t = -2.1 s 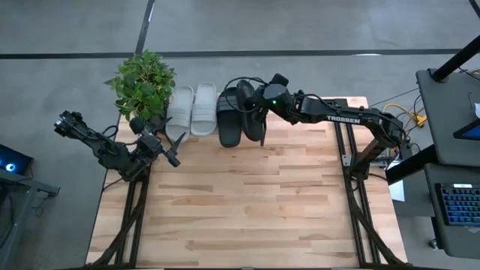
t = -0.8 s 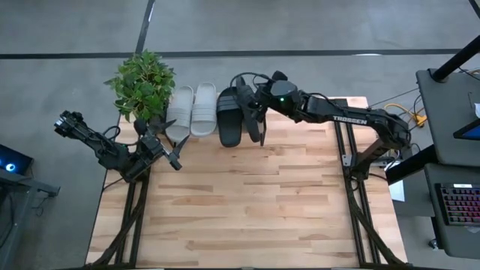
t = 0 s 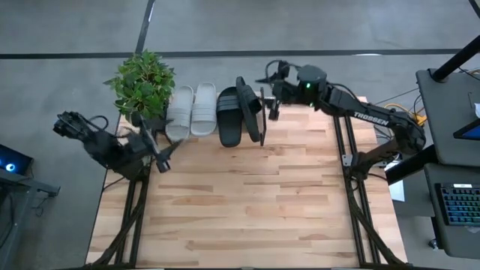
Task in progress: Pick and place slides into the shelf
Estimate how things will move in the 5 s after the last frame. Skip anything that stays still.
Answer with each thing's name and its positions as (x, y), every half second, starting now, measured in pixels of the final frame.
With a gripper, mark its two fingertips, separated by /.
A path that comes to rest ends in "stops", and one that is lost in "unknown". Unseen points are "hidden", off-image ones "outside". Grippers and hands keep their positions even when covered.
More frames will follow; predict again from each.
robot's left gripper: (176, 121)/(185, 138) (129, 81)/(138, 89) (134, 84)/(144, 92) (130, 82)/(139, 89) (131, 83)/(141, 91) (154, 100)/(166, 113) (180, 119)/(192, 131) (186, 113)/(200, 122) (202, 117)/(211, 130) (200, 114)/(206, 127) (201, 112)/(206, 124)
robot's right gripper: (252, 95)/(255, 82) (265, 58)/(271, 47) (250, 52)/(254, 42) (218, 79)/(218, 69) (218, 86)/(219, 77) (226, 83)/(227, 72) (252, 64)/(255, 52) (257, 63)/(260, 52) (257, 66)/(261, 56) (258, 68)/(261, 59) (257, 74)/(260, 64)

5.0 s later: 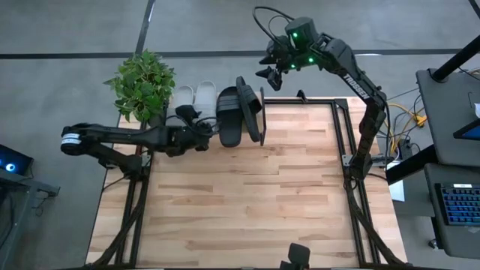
robot's left gripper: (201, 112)/(206, 124) (200, 108)/(205, 118) (207, 117)/(207, 118) (204, 112)/(204, 112) (200, 116)/(200, 116) (203, 122)/(203, 122) (205, 125)/(209, 133) (201, 106)/(208, 118) (192, 96)/(200, 106) (196, 98)/(204, 109) (195, 98)/(203, 109)
robot's right gripper: (257, 74)/(260, 64) (255, 78)/(258, 68) (255, 78)/(258, 68) (255, 78)/(258, 68) (255, 78)/(258, 68) (255, 78)/(258, 68) (256, 79)/(258, 69) (256, 84)/(257, 75) (257, 100)/(258, 89) (256, 106)/(257, 96) (258, 101)/(259, 96)

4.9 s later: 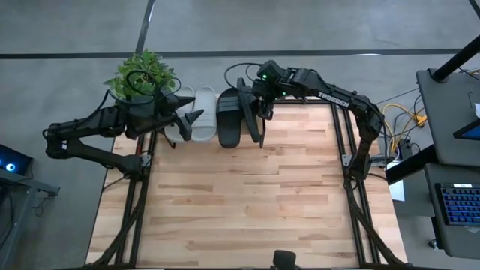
black slide sandal: (250, 110) (250, 106) (260, 106) (263, 105) (255, 106) (249, 107) stops
robot's left gripper: (195, 98)/(203, 109) (195, 98)/(203, 109) (195, 98)/(203, 109) (190, 95)/(198, 106) (185, 92)/(193, 102) (189, 94)/(198, 104) stops
robot's right gripper: (257, 103)/(259, 95) (256, 95)/(256, 94) (267, 83)/(267, 83) (270, 88)/(270, 87) (262, 90)/(262, 90) (249, 94)/(249, 94) (245, 99)/(245, 98) (244, 103)/(246, 96) (247, 104)/(249, 96) (250, 111)/(251, 103) (268, 116)/(267, 109)

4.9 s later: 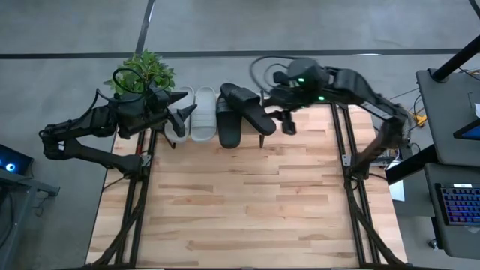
robot's right gripper: (261, 116)/(260, 108) (278, 121)/(278, 114) (278, 145)/(278, 131) (269, 143)/(271, 130) (262, 138)/(264, 127) (264, 134)/(267, 123) (266, 129)/(269, 118) (265, 128)/(266, 125) (264, 118)/(266, 116) (255, 123)/(258, 121) (257, 132)/(259, 131)

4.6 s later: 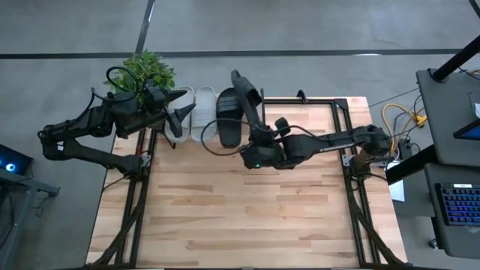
black slide sandal: (250, 102) (249, 106) (249, 110) (248, 111) (257, 107) (262, 106) (262, 109) (262, 111) (261, 113) stops
robot's right gripper: (253, 126)/(255, 124) (257, 132)/(259, 131) (246, 137)/(248, 136) (247, 135)/(249, 134) (261, 124)/(263, 122) (273, 131)/(274, 129) (274, 134)/(275, 132) (274, 134)/(274, 132) (271, 136)/(271, 133) (263, 147)/(264, 139) (254, 148)/(256, 140)

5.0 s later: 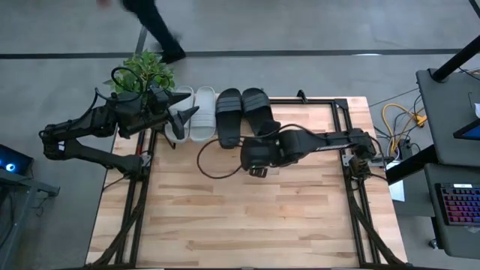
robot's right gripper: (254, 148)/(256, 140) (270, 132)/(270, 132) (279, 138)/(279, 138) (279, 137)/(279, 137) (273, 138)/(273, 138) (281, 133)/(281, 133) (274, 138)/(274, 138) (266, 141)/(266, 141) (277, 116)/(277, 116) (275, 114)/(275, 114) (269, 114)/(269, 114)

